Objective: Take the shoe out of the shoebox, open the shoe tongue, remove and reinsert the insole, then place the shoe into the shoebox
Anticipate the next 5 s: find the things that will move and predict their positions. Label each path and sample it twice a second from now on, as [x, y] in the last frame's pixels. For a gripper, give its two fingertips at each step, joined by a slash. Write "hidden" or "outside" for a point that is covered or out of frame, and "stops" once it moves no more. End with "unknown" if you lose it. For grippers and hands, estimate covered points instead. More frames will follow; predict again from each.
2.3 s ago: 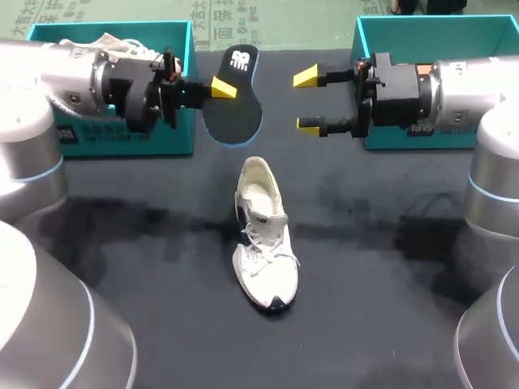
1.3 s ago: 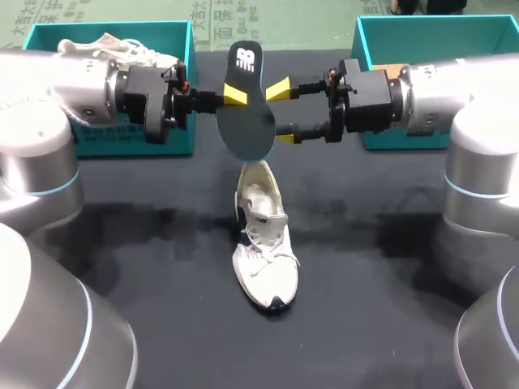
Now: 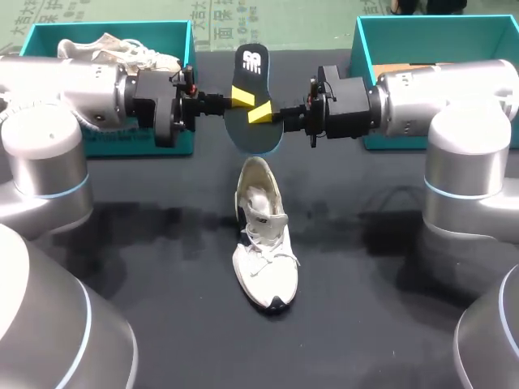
black insole with white logo: [253, 102] [254, 105] [259, 107] [263, 108] [269, 105] [271, 104] [269, 106] [269, 109] [274, 114] [271, 114] [264, 115]
robot's left gripper: [254, 101]/[254, 103] [254, 102]/[254, 104] [238, 84]/[237, 115] [227, 81]/[213, 123] [212, 90]/[196, 138] [208, 96]/[190, 142] [209, 126]/[198, 163] [208, 137]/[206, 169] [220, 159]/[212, 192] [224, 160]/[214, 193] [227, 175]/[218, 208]
robot's right gripper: [249, 116]/[250, 121] [249, 117]/[250, 120] [255, 117]/[255, 121] [260, 120]/[260, 123] [268, 116]/[268, 119] [268, 116]/[268, 118] [266, 124]/[267, 125] [264, 124]/[265, 125] [269, 135]/[270, 136] [267, 134]/[267, 135] [259, 134]/[259, 135]

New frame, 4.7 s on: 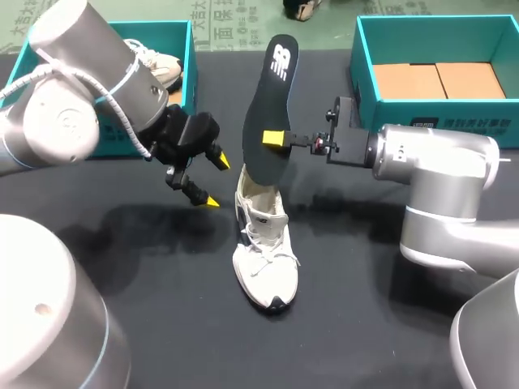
black insole with white logo: [270, 114] [263, 115] [260, 116] [261, 117] [262, 118] [264, 121] [261, 124] [261, 129] [259, 133] [257, 140] [258, 150]
robot's left gripper: [225, 168]/[216, 202] [229, 176]/[220, 210] stops
robot's right gripper: [264, 134]/[264, 135] [255, 135]/[255, 135] [255, 135]/[255, 136] [257, 137]/[257, 137] [257, 137]/[257, 137] [259, 140]/[259, 140] [255, 144]/[255, 143] [256, 150]/[256, 150] [254, 155]/[254, 155] [254, 161]/[254, 160] [253, 173]/[253, 172]

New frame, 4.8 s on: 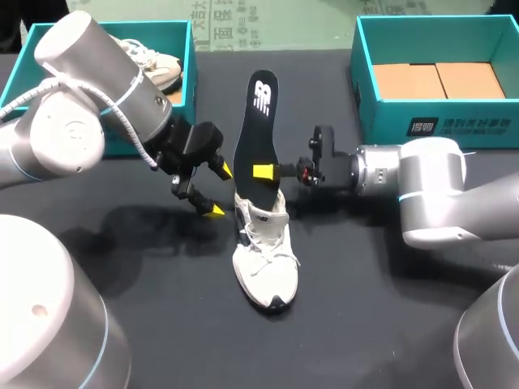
black insole with white logo: [258, 147] [257, 155] [256, 165] [258, 171] [258, 165] [260, 168] [257, 175] [256, 176] [257, 173] stops
robot's right gripper: [254, 169]/[254, 168] [253, 177]/[253, 177] [252, 188]/[252, 187] [252, 195]/[253, 195] [253, 190]/[253, 189] [257, 192]/[257, 192] [255, 203]/[255, 203] [254, 201]/[254, 201] [250, 197]/[251, 196] [250, 192]/[250, 191] [247, 182]/[248, 180]

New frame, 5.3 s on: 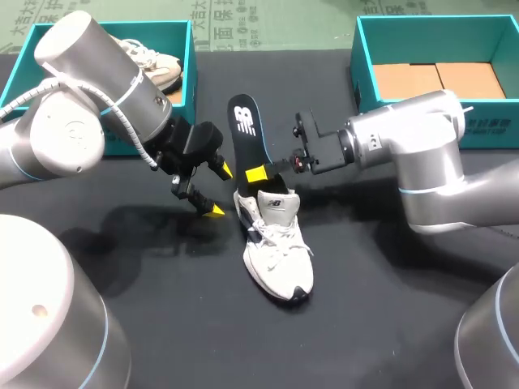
black insole with white logo: [257, 168] [258, 169] [261, 180] [263, 190] [262, 191] [261, 190] [262, 190] [263, 196] [264, 202] [266, 205] [267, 206]
robot's right gripper: [247, 175]/[248, 173] [248, 175]/[248, 174] [252, 188]/[252, 187] [254, 201]/[254, 201] [250, 200]/[250, 199] [245, 188]/[245, 187] [250, 176]/[251, 175] [255, 185]/[255, 185] [255, 197]/[254, 197] [252, 185]/[251, 185] [251, 175]/[251, 175]

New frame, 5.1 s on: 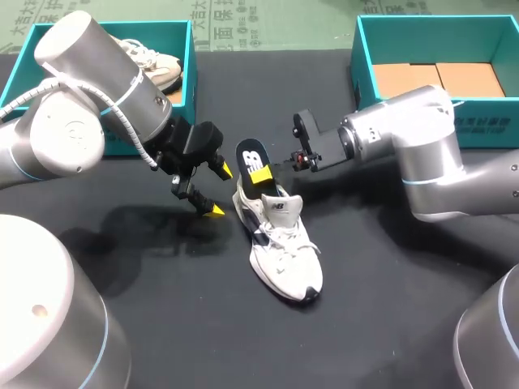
black insole with white logo: [268, 207] [271, 219] [272, 221] [272, 221] [274, 225] [276, 229] [277, 233] [278, 233] stops
robot's right gripper: [252, 177]/[252, 177] [256, 196]/[256, 196] [254, 185]/[252, 184] [250, 176]/[250, 176] [257, 190]/[257, 190] [252, 181]/[251, 181] [253, 183]/[253, 184] [250, 181]/[250, 181] [253, 167]/[254, 167] [270, 151]/[274, 152] [284, 129]/[287, 130]

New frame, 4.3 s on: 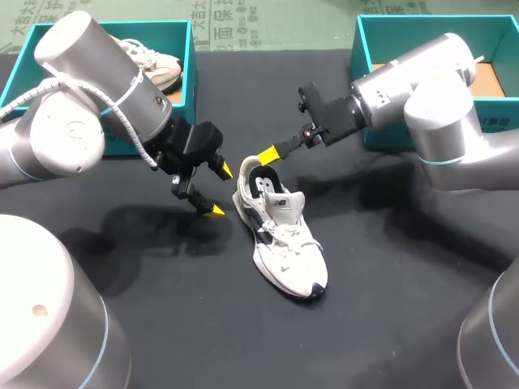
robot's left gripper: [228, 179]/[221, 212] [228, 179]/[221, 212] [225, 169]/[217, 202] [197, 152]/[182, 186] [171, 142]/[157, 175] [138, 134]/[121, 166] stops
robot's right gripper: [260, 159]/[263, 159] [280, 137]/[286, 139] [291, 121]/[291, 121] [291, 117]/[292, 117] [279, 126]/[281, 126] [272, 147]/[274, 147] [265, 160]/[266, 159] [253, 166]/[254, 166] [260, 188]/[261, 187] [266, 196]/[267, 195] [279, 196]/[280, 196]

